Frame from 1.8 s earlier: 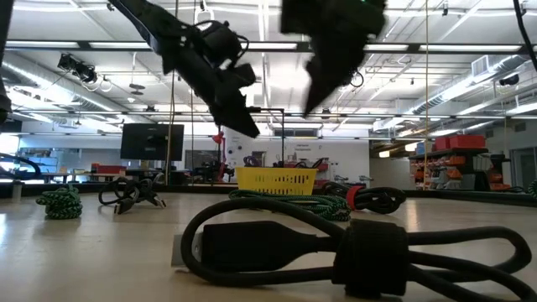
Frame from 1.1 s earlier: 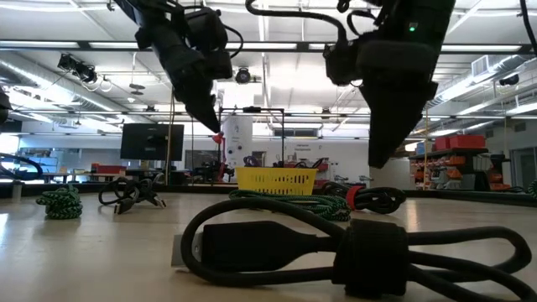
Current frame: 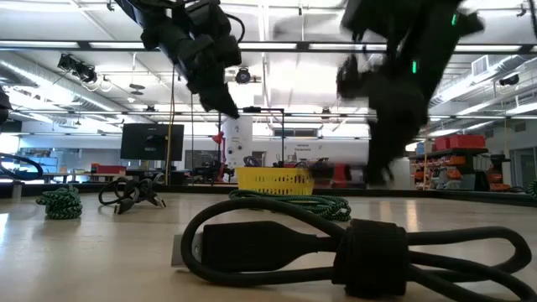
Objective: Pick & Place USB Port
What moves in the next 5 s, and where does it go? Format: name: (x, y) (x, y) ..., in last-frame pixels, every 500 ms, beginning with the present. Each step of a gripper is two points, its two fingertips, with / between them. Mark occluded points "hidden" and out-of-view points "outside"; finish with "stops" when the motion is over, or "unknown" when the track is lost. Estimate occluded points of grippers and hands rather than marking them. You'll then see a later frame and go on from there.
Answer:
black cable with red strap: (348, 174) (325, 43) (313, 8) (303, 6) (299, 8) (297, 10) (293, 19) (281, 54) (269, 90) (271, 123) (273, 156)
robot's left gripper: (238, 116)/(236, 111) (282, 54)/(281, 47) outside outside (291, 9)/(291, 1) (289, 12)/(289, 4) (290, 6)/outside (289, 14)/(289, 13) (269, 80)/(270, 79) (266, 130)/(266, 130) (268, 145)/(268, 145)
robot's right gripper: (368, 178)/(368, 178) (334, 48)/(335, 48) (313, 16)/(314, 16) (297, 16)/(298, 17) (296, 18)/(297, 19) (296, 19)/(296, 20) (293, 33)/(294, 33) (291, 31)/(296, 36) (309, 60)/(317, 63) (313, 69)/(321, 73) (313, 69)/(320, 72)

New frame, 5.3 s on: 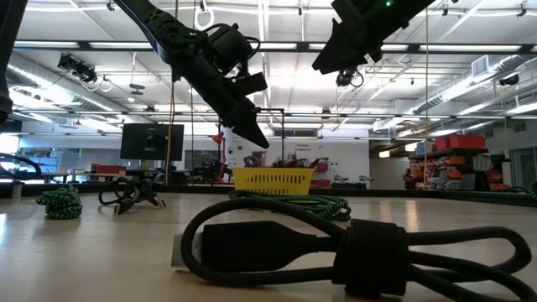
black USB cable: (132, 195) (132, 195) (132, 195) (132, 195) (130, 196) (136, 184) (162, 138) (234, 13) (272, 10) (287, 20) (293, 23)
robot's left gripper: (266, 145)/(267, 146) (252, 133)/(252, 134) (165, 122)/(150, 116) (138, 163)/(117, 166) (141, 185)/(122, 189) (129, 195)/(127, 195) (154, 148)/(152, 149) outside (284, 8)/(284, 7) (292, 20)/(292, 17) (278, 34)/(279, 32)
robot's right gripper: (313, 69)/(320, 72) (319, 88)/(325, 93) (309, 76)/(313, 86) (305, 57)/(308, 69) (305, 57)/(308, 69) (305, 58)/(308, 70) (306, 59)/(309, 70) (294, 23)/(297, 37) outside/(293, 4) (293, 2)/(293, 2) (296, 11)/(296, 12)

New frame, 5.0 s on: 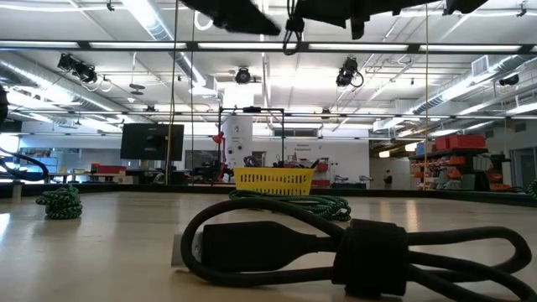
black USB cable: (293, 23) (297, 70) (288, 124) (282, 162) (280, 169) stops
green braided cable: (291, 206) (291, 206) (291, 206) (291, 206) (291, 206) (291, 206) (291, 206) (292, 205) (297, 162) (303, 92) (306, 20)
robot's left gripper: (278, 34)/(279, 32) (233, 45)/(233, 44) (233, 43)/(233, 41) (234, 41)/(233, 38) (234, 41)/(233, 38) (226, 50)/(225, 48) (225, 52)/(224, 50) (222, 54)/(221, 51) (223, 53)/(221, 51) (230, 47)/(229, 44) outside
robot's right gripper: (296, 11)/(296, 12) (300, 65)/(300, 65) (285, 120)/(285, 120) (286, 154)/(286, 154) (283, 153)/(289, 152) (271, 110)/(271, 121) (293, 163)/(300, 172) (299, 200)/(308, 203) (304, 220)/(305, 220) (304, 108)/(304, 109) (303, 7)/(303, 7)

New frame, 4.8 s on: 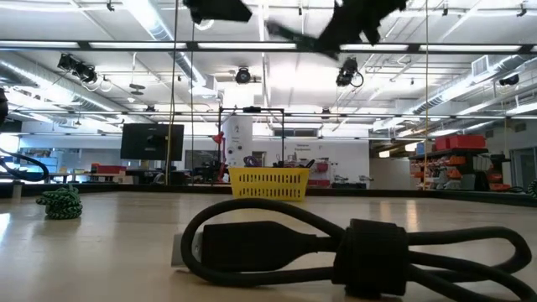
green braided cable: (304, 39) (306, 1) (295, 1) (292, 1) (281, 32) (265, 81) (272, 122) (278, 142) (278, 150) stops
robot's left gripper: (249, 20)/(250, 16) outside outside outside outside (262, 65)/(263, 65) (272, 112)/(273, 112) (277, 138)/(277, 138) (280, 148)/(281, 148) (277, 152)/(284, 148) (279, 151)/(286, 145)
robot's right gripper: (313, 48)/(313, 49) outside outside outside (286, 26)/(296, 31) (289, 41)/(296, 51) (295, 49)/(301, 58) (295, 55)/(300, 63) stops

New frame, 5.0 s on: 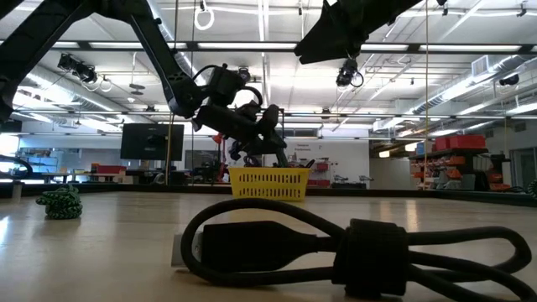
green braided cable: (278, 151) (272, 158) (263, 169) stops
green braided cable: (60, 203) (60, 203) (60, 203) (60, 203) (60, 203) (60, 203) (63, 200) (156, 157) (256, 45) (279, 45) (283, 50)
robot's left gripper: (279, 151)/(286, 145) (273, 155)/(285, 148) (253, 152)/(264, 148) (211, 153)/(216, 151) (99, 162)/(71, 160) (93, 183)/(49, 191) (66, 207)/(42, 211) (149, 167)/(147, 168) (255, 57)/(255, 57) (284, 48)/(285, 47) (284, 45)/(286, 43)
robot's right gripper: (295, 55)/(300, 62) (295, 55)/(300, 62) (295, 57)/(301, 63) (299, 66)/(305, 71) (297, 63)/(304, 71) (296, 63)/(304, 71) (296, 63)/(304, 70) (296, 61)/(302, 69) (290, 47)/(295, 57) (277, 11)/(282, 21) (281, 23)/(282, 24)

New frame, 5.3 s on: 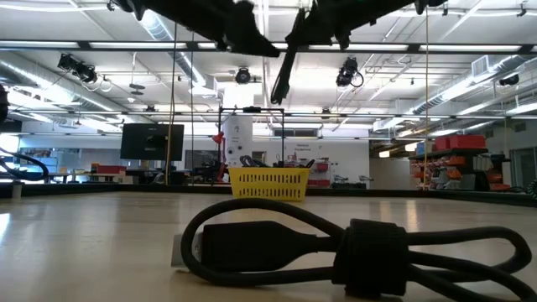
green braided cable: (289, 57) (291, 92) (291, 124) (286, 141) (286, 150) (268, 158) (259, 171) stops
robot's left gripper: (276, 55)/(279, 55) (263, 80)/(265, 81) (264, 82)/(266, 82) (263, 84)/(265, 84) (263, 84)/(265, 84) (263, 84)/(265, 84) (259, 89)/(261, 89) (224, 122)/(225, 124) (185, 140)/(183, 142) (184, 121)/(181, 122) (189, 114)/(186, 115)
robot's right gripper: (286, 42)/(286, 42) (300, 74)/(301, 74) (283, 121)/(284, 121) (278, 133)/(279, 133) (279, 141)/(279, 141) (273, 135)/(279, 134) (278, 139)/(282, 138) (300, 146)/(298, 151) (400, 153)/(395, 161) outside outside

